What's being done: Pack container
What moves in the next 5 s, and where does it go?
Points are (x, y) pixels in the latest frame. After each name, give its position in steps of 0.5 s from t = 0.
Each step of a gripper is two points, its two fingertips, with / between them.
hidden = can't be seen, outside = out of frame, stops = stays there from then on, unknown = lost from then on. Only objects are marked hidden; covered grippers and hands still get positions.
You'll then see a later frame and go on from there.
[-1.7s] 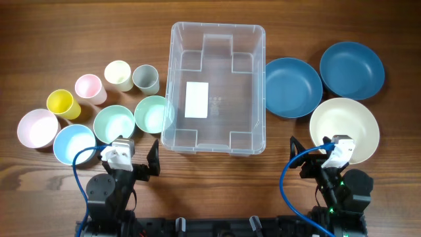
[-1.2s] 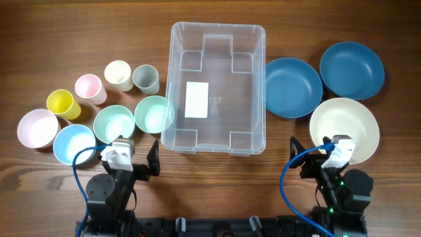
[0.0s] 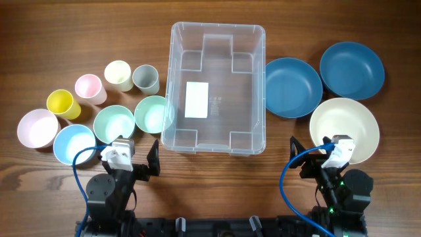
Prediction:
large cream bowl: (344, 130) (344, 130) (344, 130) (344, 130) (344, 130) (344, 130) (344, 130) (344, 130) (348, 95) (318, 57) (209, 68)
robot's left gripper: (122, 136)/(156, 141) (122, 136)/(156, 141) (122, 135)/(156, 140) (122, 131)/(156, 136) (96, 101)/(134, 96) (56, 92)/(92, 76) stops
robot's right gripper: (293, 139)/(324, 139) (293, 139)/(324, 139) (293, 139)/(324, 139) (295, 132)/(323, 132) (307, 98)/(339, 103) (324, 94)/(352, 115) (360, 138)/(372, 170) (348, 158)/(352, 170) (357, 167)/(357, 167) (343, 80)/(343, 80) (242, 67)/(242, 67)

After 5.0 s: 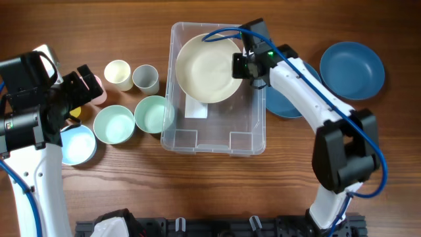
large cream bowl: (209, 68) (210, 80) stops
large dark blue bowl: (352, 70) (352, 70) (352, 70) (346, 70) (334, 32) (236, 43) (209, 74) (210, 80) stops
large dark blue bowl: (291, 88) (291, 88) (291, 88) (290, 92) (292, 101) (294, 104) (294, 104) (294, 104) (293, 102) (319, 49) (230, 60)
robot's right gripper: (242, 67)/(242, 67) (250, 42)/(270, 43) (368, 71)/(382, 88) (355, 92)/(358, 96) (394, 62)/(394, 63) (244, 55)/(244, 55) (252, 43)/(269, 47) (338, 83)/(353, 99) (313, 122)/(318, 127) (347, 92)/(347, 92) (245, 70)/(245, 70)

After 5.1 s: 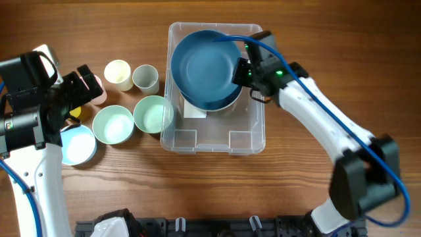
large dark blue bowl: (207, 67) (210, 77) stops
small pink bowl: hidden hidden hidden (38, 128) (38, 128) (38, 128) (17, 122) (131, 69) (235, 120) (232, 127) (232, 127)
robot's left gripper: (56, 93)/(93, 76) (56, 93)/(93, 76) (70, 94)/(103, 77) (41, 137)/(59, 103) (40, 155)/(49, 125) (37, 157)/(40, 143) (21, 155)/(21, 155) (140, 68)/(140, 68) (217, 117)/(217, 117) (196, 99)/(216, 101) (42, 154)/(56, 126)
robot's right gripper: (239, 70)/(241, 71) (327, 36)/(347, 51) (370, 59)/(386, 91) stops

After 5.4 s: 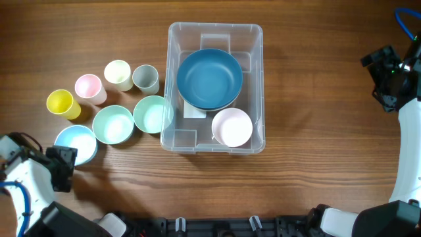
small pink bowl: (232, 127) (232, 127) (232, 127) (232, 127) (232, 127) (232, 127) (234, 130) (237, 136) stops
small light blue bowl: (75, 145) (84, 154) (144, 91) (194, 92) (231, 119) (232, 126) (234, 129) (239, 134) stops
robot's left gripper: (70, 179)/(75, 156) (81, 174)/(81, 174) (73, 103)/(73, 103) (209, 109)/(210, 109) (180, 84)/(195, 82) (181, 78)/(186, 77) (229, 106)/(230, 106) (221, 103)/(229, 103) (216, 114)/(228, 117) (215, 119)/(229, 127) (226, 118)/(226, 118)

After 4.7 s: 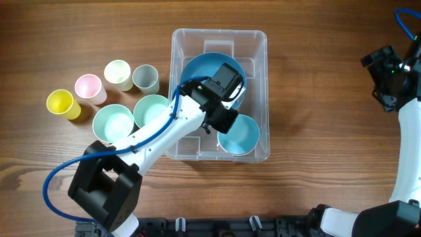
small mint green bowl: (113, 123) (113, 123) (113, 123) (115, 124) (127, 120) (147, 101) (214, 124) (240, 133) stops
small mint green bowl: (153, 113) (153, 113) (153, 113) (154, 111) (158, 103) stops
yellow cup: (64, 105) (64, 105) hidden (64, 105) (64, 105) (64, 105) (64, 105) (64, 105) (64, 105) (61, 106) (45, 100)
grey cup: (146, 80) (146, 80) (146, 80) (146, 79) (145, 74) stops
robot's left gripper: (220, 118)/(228, 124) (225, 119)/(226, 120) (112, 109)/(130, 100) (106, 144)/(119, 128) (117, 147)/(117, 147) (145, 103)/(145, 103) (220, 130)/(223, 130) (141, 82)/(169, 73) (39, 123)/(50, 100) (62, 121)/(62, 121) (37, 112)/(38, 110)

